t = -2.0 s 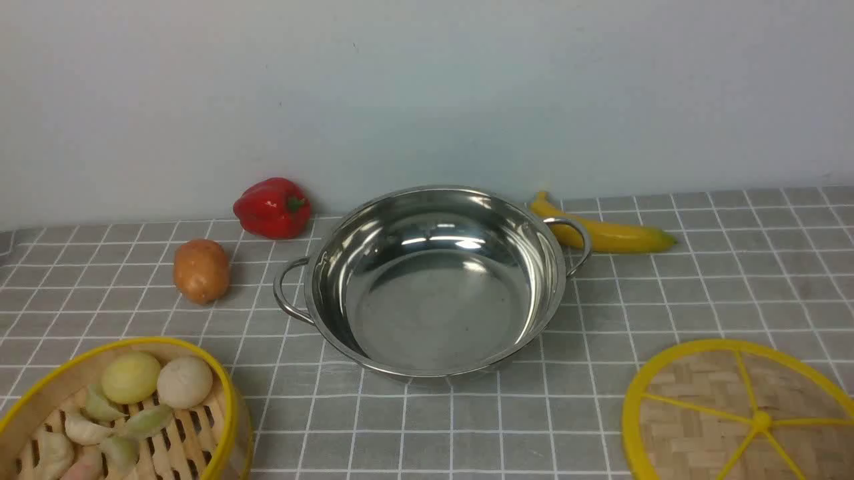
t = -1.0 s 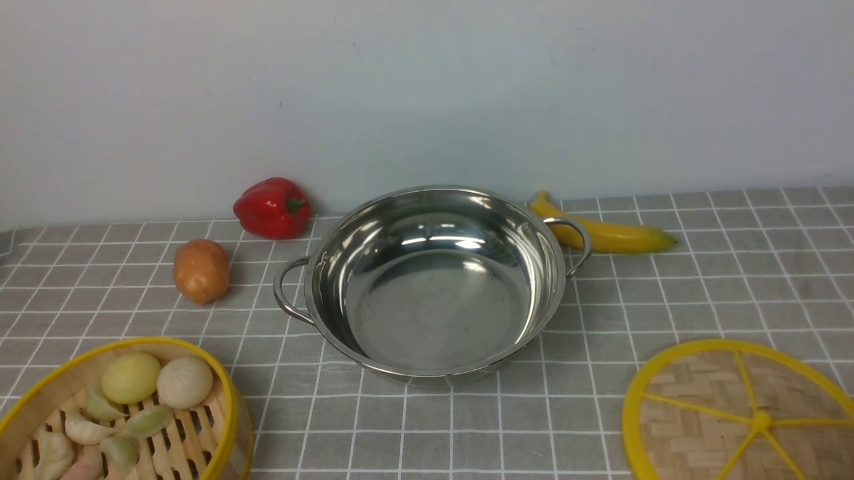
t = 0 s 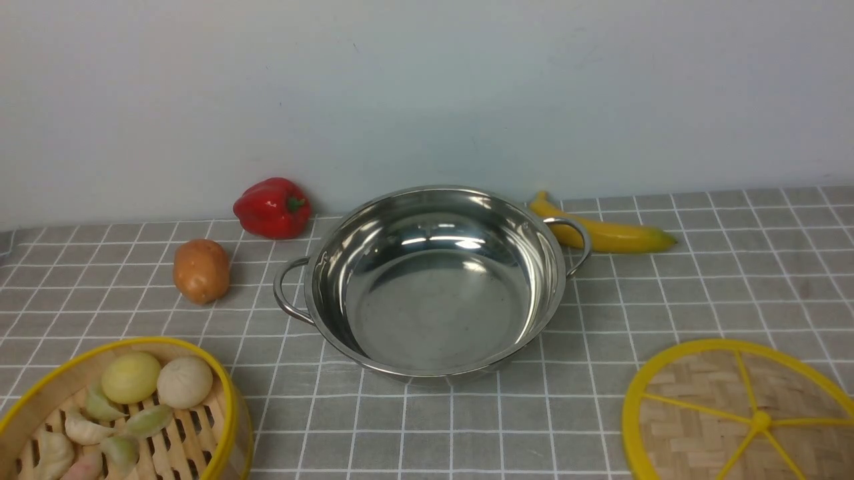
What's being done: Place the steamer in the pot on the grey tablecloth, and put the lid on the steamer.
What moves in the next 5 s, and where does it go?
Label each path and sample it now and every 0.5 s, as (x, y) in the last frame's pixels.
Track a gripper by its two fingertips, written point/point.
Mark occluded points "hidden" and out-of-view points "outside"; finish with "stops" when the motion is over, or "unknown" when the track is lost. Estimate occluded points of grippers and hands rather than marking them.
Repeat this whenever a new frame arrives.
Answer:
robot's left gripper: outside (4, 467)/(45, 463) outside (68, 457)/(108, 470) (157, 437)/(186, 444) (177, 417)/(214, 421) (187, 429)/(224, 433) (222, 421)/(257, 429) (208, 423)/(245, 429) (213, 441)/(249, 447) (233, 446)/(239, 447)

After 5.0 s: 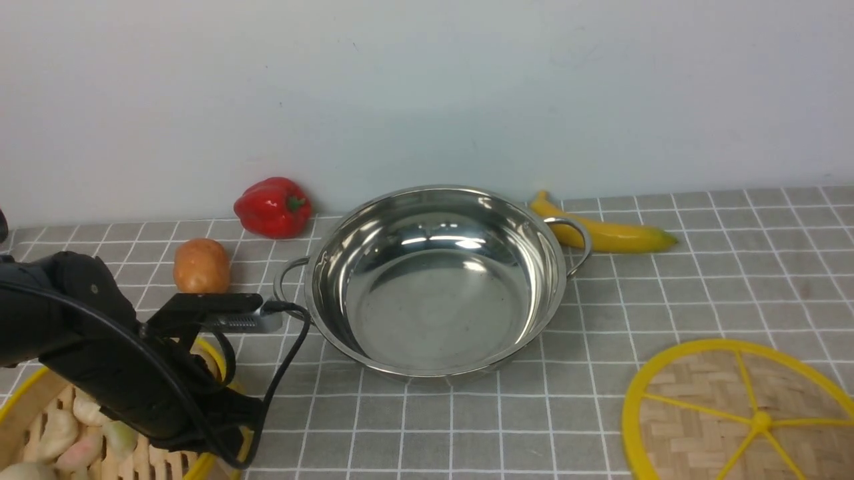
yellow-rimmed bamboo steamer with dumplings: (115, 439) (123, 371) (205, 221) (375, 212) (420, 228) (420, 257) (435, 277) stops
robot's left gripper: (233, 446)/(239, 447) (208, 382)/(215, 384) (278, 254)/(284, 258) (439, 268)/(441, 275) (458, 290)/(459, 296) (453, 311)/(456, 317) (473, 329)/(476, 334) (474, 346)/(477, 351) (466, 337)/(477, 358) (463, 148)/(500, 196) outside

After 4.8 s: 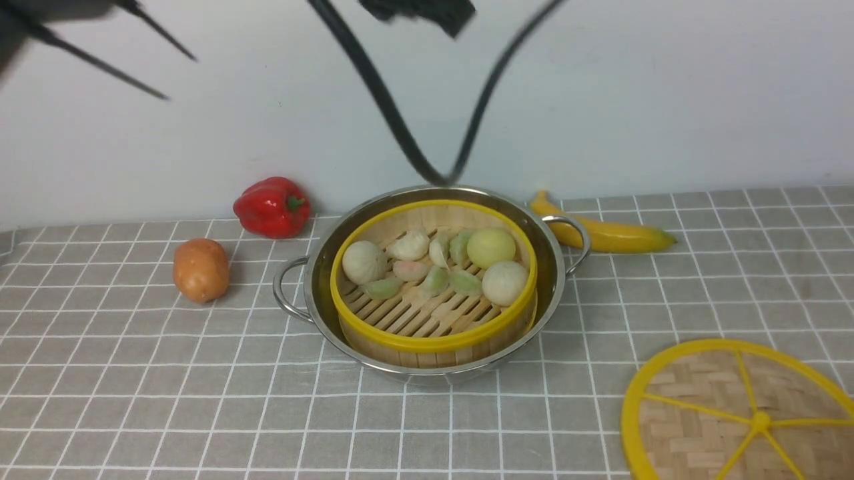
robot's right gripper: outside outside outside outside outside outside outside outside outside outside (846, 340)/outside

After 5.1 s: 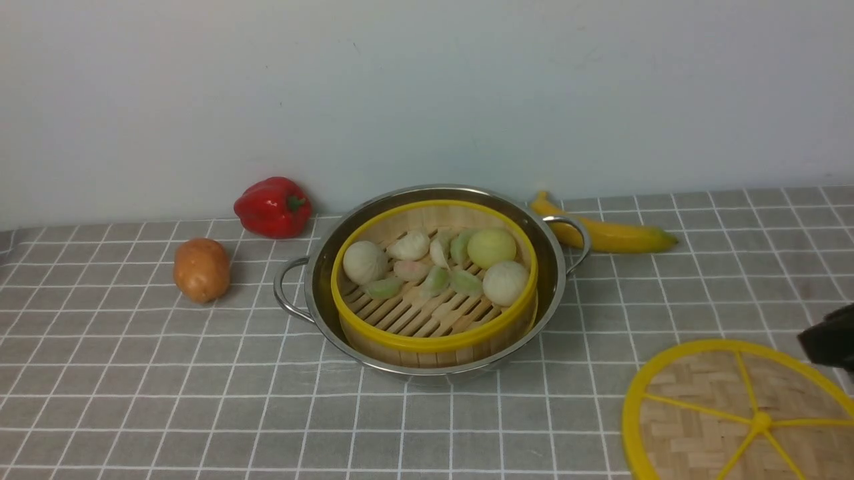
yellow-rimmed woven bamboo lid: (758, 435) (758, 435) (758, 435) (759, 433) (737, 414) (624, 332) (511, 250) (449, 224) (438, 235) (437, 242) (436, 247)
robot's right gripper: (818, 345)/(844, 331) (762, 431)/(795, 409) (744, 427)/(777, 407) (759, 434)/(783, 419) (762, 397)/(777, 389) (703, 187)/(718, 178) (490, 155)/(499, 142) (458, 207)/(466, 195) (449, 210)/(457, 199) (445, 224)/(453, 213) (442, 221)/(450, 211)

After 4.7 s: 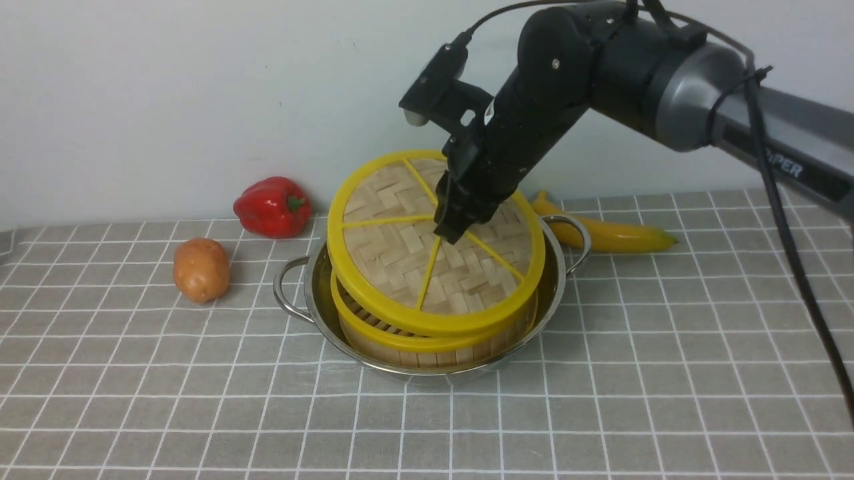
yellow-rimmed woven bamboo lid: (436, 244) (436, 250) (436, 255) (436, 255) (434, 252) (434, 252) (435, 263) (436, 271) stops
robot's right gripper: (444, 223)/(452, 212) (441, 222)/(449, 211) (441, 235)/(449, 224) (441, 234)/(449, 223) (438, 229)/(446, 218) (437, 229)/(445, 218) (431, 228)/(446, 206) (435, 229)/(452, 204) (434, 233)/(446, 215) (423, 241)/(435, 224) (420, 246)/(432, 230)

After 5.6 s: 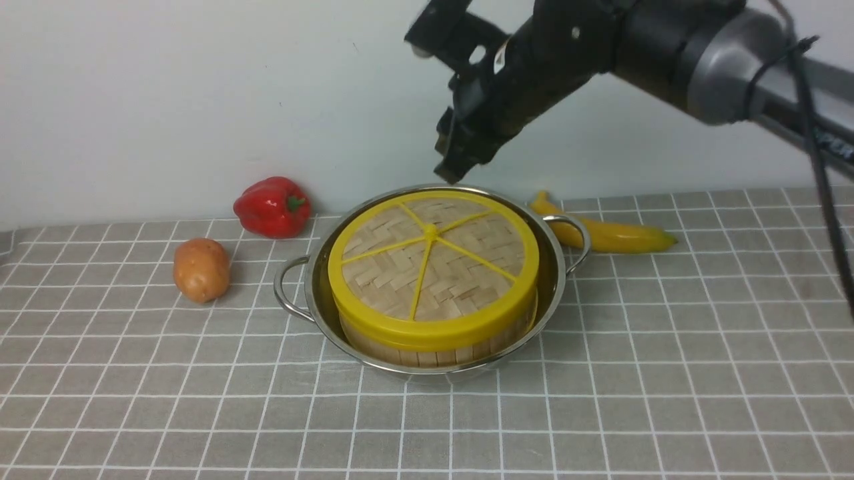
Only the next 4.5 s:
robot's right gripper: (446, 152)/(460, 133) (510, 17)/(510, 17) outside outside outside outside outside stops

